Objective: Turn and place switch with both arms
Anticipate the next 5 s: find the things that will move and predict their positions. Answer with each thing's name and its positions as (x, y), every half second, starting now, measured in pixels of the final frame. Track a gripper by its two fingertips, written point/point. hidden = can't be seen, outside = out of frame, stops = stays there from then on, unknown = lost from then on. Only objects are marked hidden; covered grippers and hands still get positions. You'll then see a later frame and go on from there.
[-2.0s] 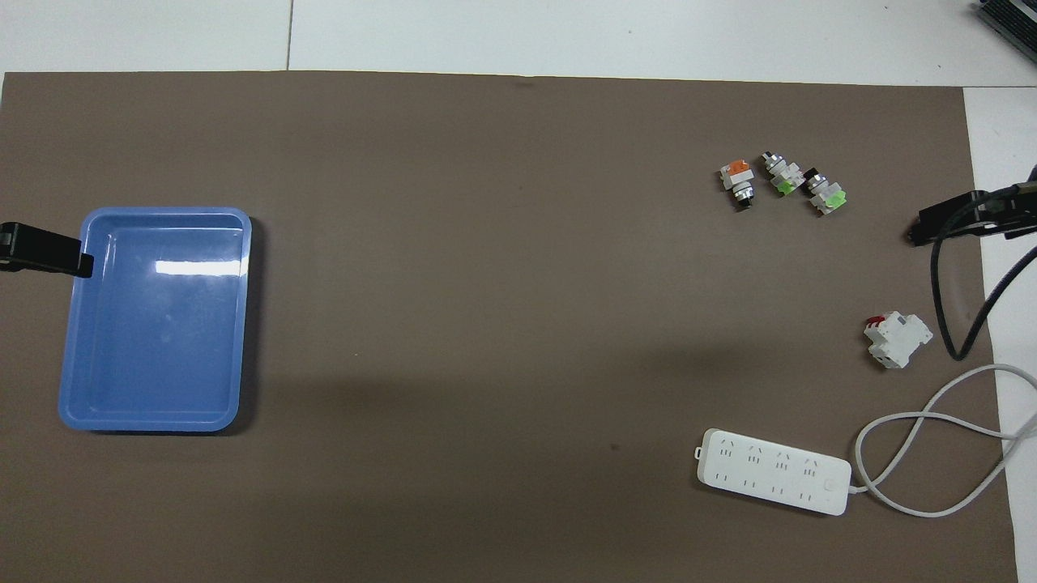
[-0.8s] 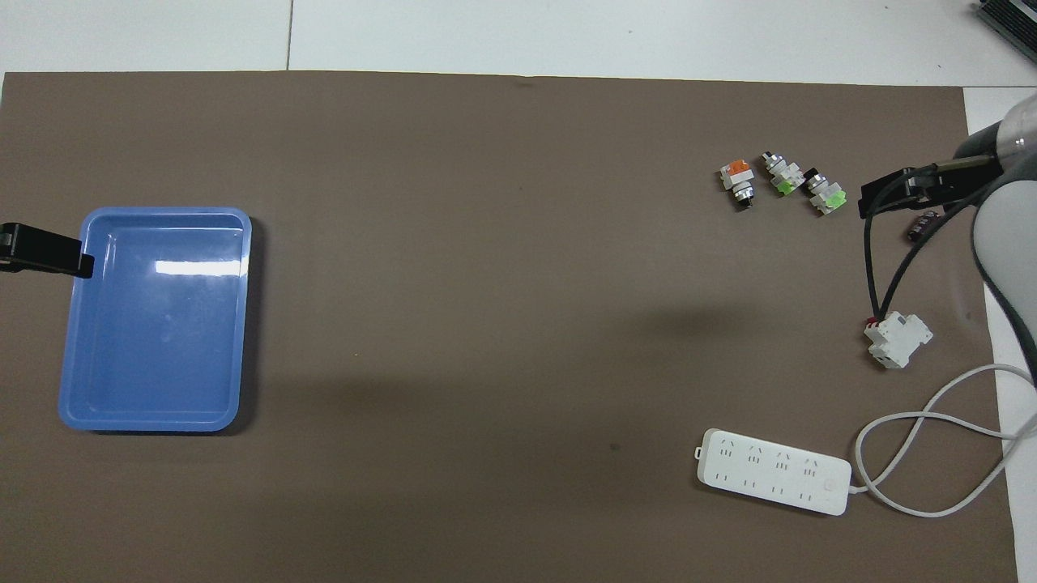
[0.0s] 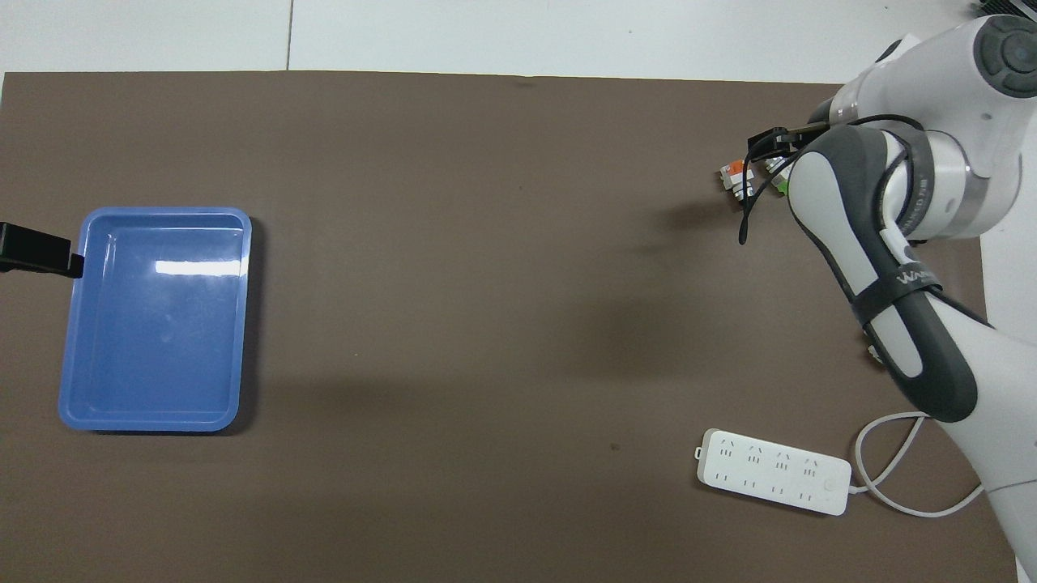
robot's left gripper: (72, 266)/outside (73, 266)/outside (79, 271)/outside (85, 277)/outside stops
robot's right gripper: (816, 146)/(755, 152) (799, 147)/(742, 158) (826, 137)/(774, 160) (806, 151)/(764, 178) (810, 165)/(772, 188) (796, 168)/(762, 189) (796, 174)/(767, 191) (799, 177)/(774, 191) (800, 176)/(775, 189) stops

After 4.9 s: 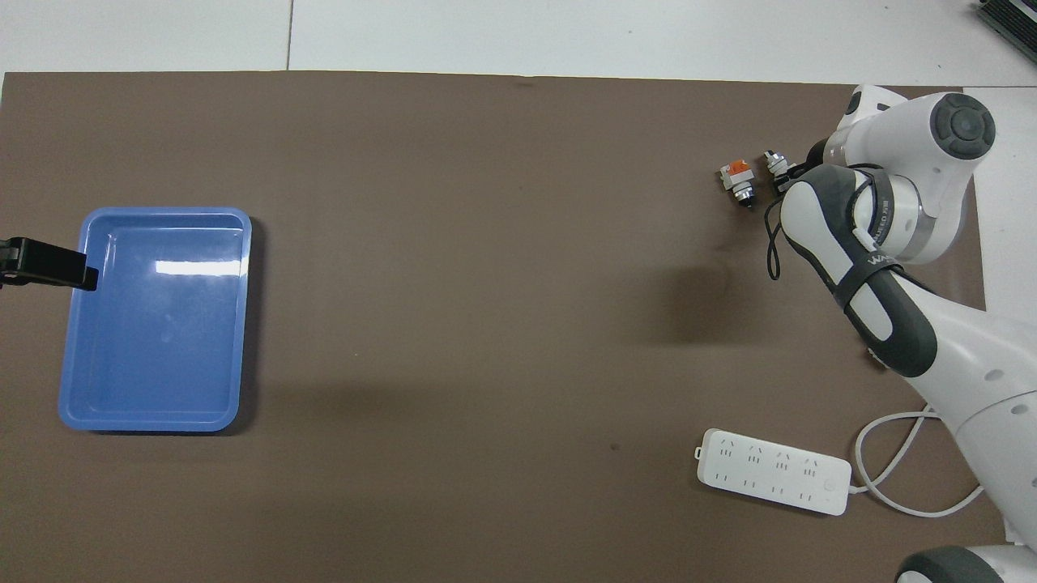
grey rotary switch with green and orange blocks: (783, 173) (783, 170) (783, 170) (765, 151) (671, 159) (589, 190) (476, 248) hidden hidden hidden hidden
robot's left gripper: (86, 278)/outside (86, 278)/outside (85, 278)/outside (78, 277)/outside (65, 273)/outside (103, 268)/(14, 298) (188, 220)/(115, 275) (301, 226)/(249, 289) (279, 279)/(252, 323) (260, 327)/(246, 358) (267, 330)/(258, 358)
robot's right gripper: (797, 170)/(775, 181) (793, 171)/(776, 180) (793, 171)/(776, 180) (777, 147)/(760, 160) (688, 151)/(672, 171) (607, 184)/(593, 208) (496, 242)/(486, 271) (387, 287)/(381, 320) (341, 331)/(337, 365) stops

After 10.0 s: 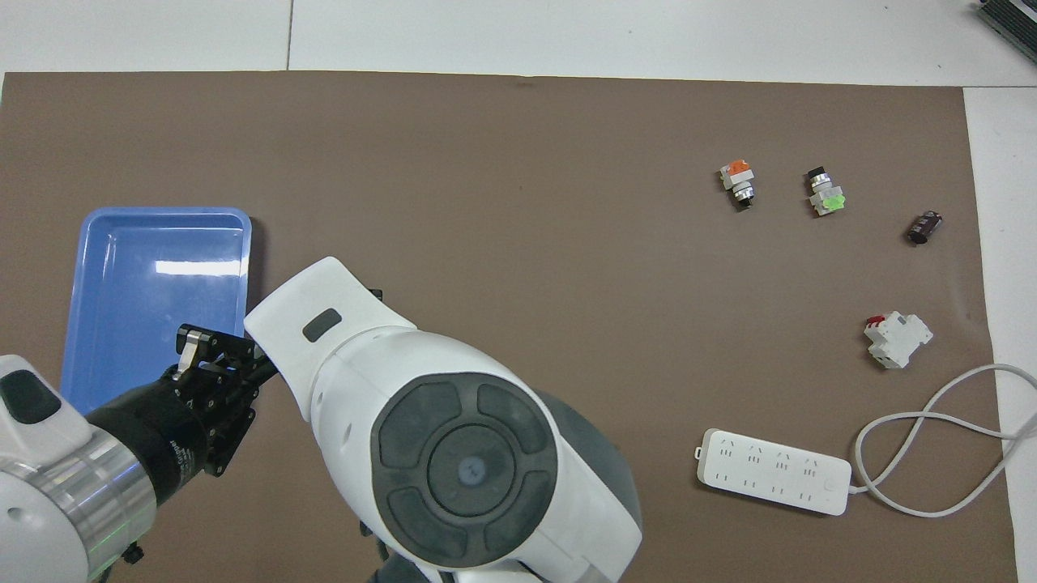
robot's left gripper: (271, 344)/(271, 359) (273, 340)/(274, 362) (275, 340)/(275, 361) (280, 346)/(280, 355) (280, 346)/(281, 355) (289, 340)/(289, 349) (291, 339)/(291, 349) (304, 335)/(304, 345) (303, 343)/(302, 353) (308, 348)/(307, 358) (310, 358)/(308, 367)
robot's right gripper: (341, 339)/(338, 372) (340, 338)/(336, 372) (339, 338)/(335, 372) (340, 338)/(336, 371) (340, 337)/(336, 371) (348, 330)/(344, 364) (350, 329)/(346, 363) (362, 324)/(357, 357) (360, 331)/(356, 364) (365, 335)/(361, 368) (365, 344)/(362, 377)

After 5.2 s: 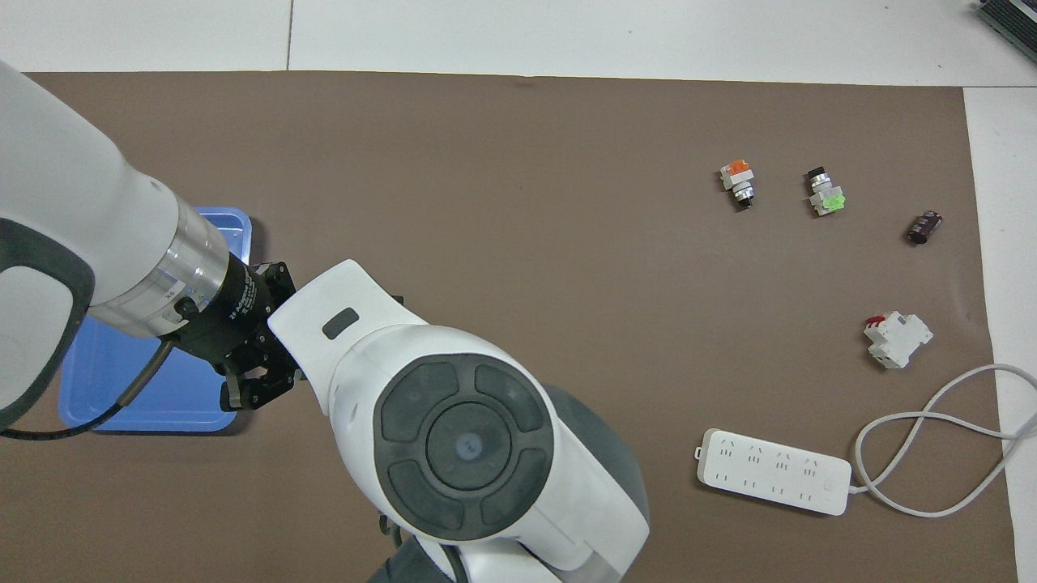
robot's left gripper: (311, 361)/(310, 370) (312, 375)/(310, 384) (309, 383)/(307, 392) (310, 385)/(307, 394) (310, 385)/(308, 394) (309, 385)/(306, 394) (335, 413)/(332, 422) (336, 416)/(333, 425) (335, 416)/(333, 425) (332, 413)/(330, 422) (302, 397)/(299, 406)
robot's right gripper: (366, 347)/(363, 380) (367, 360)/(364, 393) (364, 367)/(362, 400) (366, 369)/(363, 401) (366, 369)/(363, 401) (365, 371)/(361, 404) (347, 342)/(331, 426) (348, 338)/(331, 431) (348, 338)/(331, 431) (351, 328)/(332, 421) (371, 292)/(348, 385)

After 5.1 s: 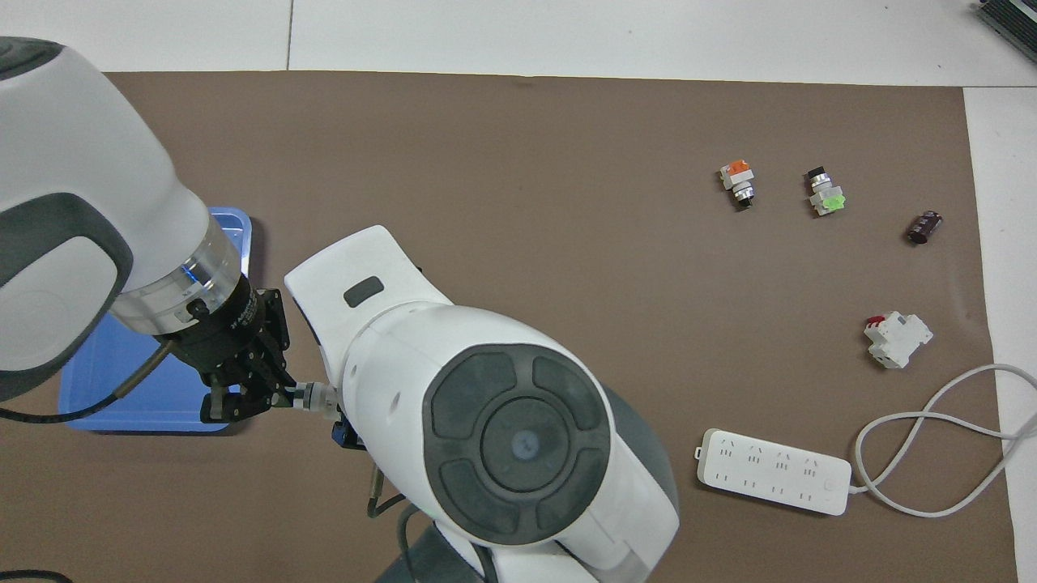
grey rotary switch with green and orange blocks: (329, 400) (249, 369) (180, 349) (141, 342) (110, 337) (96, 322) (100, 316) hidden hidden hidden hidden
robot's left gripper: (288, 391)/(286, 400) (212, 359)/(209, 368) (146, 337)/(143, 345) (96, 325)/(92, 332) (69, 324)/(66, 330) (49, 302)/(46, 309) (69, 298)/(65, 305) (90, 299)/(88, 306) (89, 299)/(79, 322) (109, 261)/(69, 315) (102, 250)/(44, 297)
robot's right gripper: (372, 291)/(349, 384) (377, 286)/(353, 378) (432, 247)/(403, 335) (596, 153)/(550, 226) (758, 118)/(693, 167) (859, 135)/(782, 166) (969, 194)/(882, 212) (958, 233)/(874, 246) (912, 227)/(829, 241) (907, 225)/(824, 240) (894, 224)/(812, 241)

